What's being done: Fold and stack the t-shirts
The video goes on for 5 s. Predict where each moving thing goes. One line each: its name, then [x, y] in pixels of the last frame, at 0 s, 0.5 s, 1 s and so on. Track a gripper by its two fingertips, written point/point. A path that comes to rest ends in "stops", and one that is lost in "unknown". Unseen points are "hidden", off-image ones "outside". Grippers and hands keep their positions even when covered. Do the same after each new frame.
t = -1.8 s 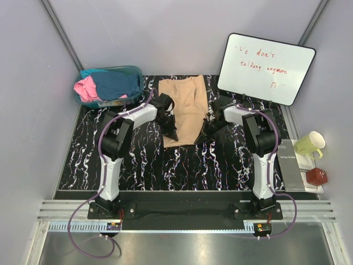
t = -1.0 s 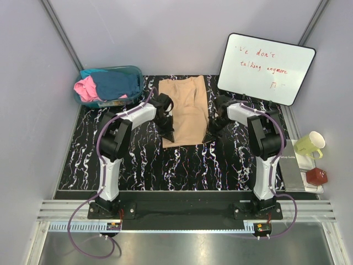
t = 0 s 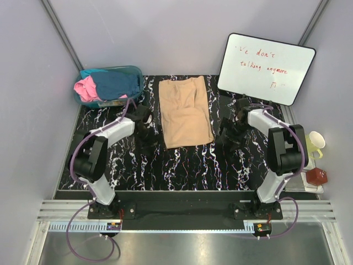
tan t-shirt: [185, 112] [185, 112] [188, 116] [185, 123] [181, 120] [181, 112] [180, 108] [177, 105] stops
robot's left gripper: [150, 154]/[166, 148] [157, 150]/[172, 143] [167, 146]/[167, 146] [164, 157]/[164, 157] [164, 146]/[165, 146] [162, 115]/[162, 115] [156, 103]/[156, 103] [145, 100]/[157, 90] [153, 109]/[166, 101] [150, 131]/[163, 121] [164, 118]/[165, 118]
robot's right gripper: [215, 142]/[230, 150] [208, 136]/[221, 145] [210, 141]/[210, 141] [211, 151]/[211, 151] [210, 130]/[210, 130] [204, 107]/[204, 107] [195, 89]/[195, 89] [191, 94]/[200, 102] [204, 89]/[215, 96] [205, 99]/[216, 107] [206, 99]/[218, 107]

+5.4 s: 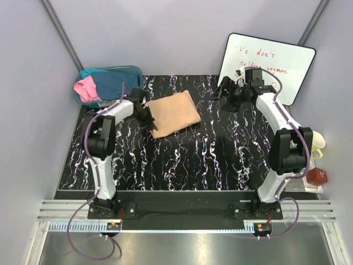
tan t-shirt: [173, 114] [144, 138] [144, 138] [144, 138] [136, 142] [121, 148] [94, 155] [93, 155] [93, 155] [92, 155] [86, 156]
robot's left gripper: [156, 130]/[156, 129] [116, 151]/[125, 147] [120, 128]/[120, 128] [149, 137]/[149, 137] [148, 142]/[148, 142] [121, 151]/[121, 151] [95, 158]/[95, 158] [93, 143]/[93, 143] [127, 136]/[127, 136] [129, 152]/[129, 152] [118, 151]/[118, 151]

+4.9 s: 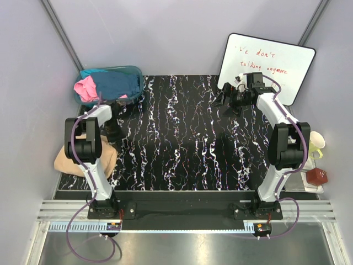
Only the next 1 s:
robot's left gripper: [119, 151]/[119, 151] [108, 144]/[125, 140] [129, 128]/[147, 125]
robot's right gripper: [211, 106]/[222, 114] [211, 108]/[222, 116] [225, 114]/[241, 119]

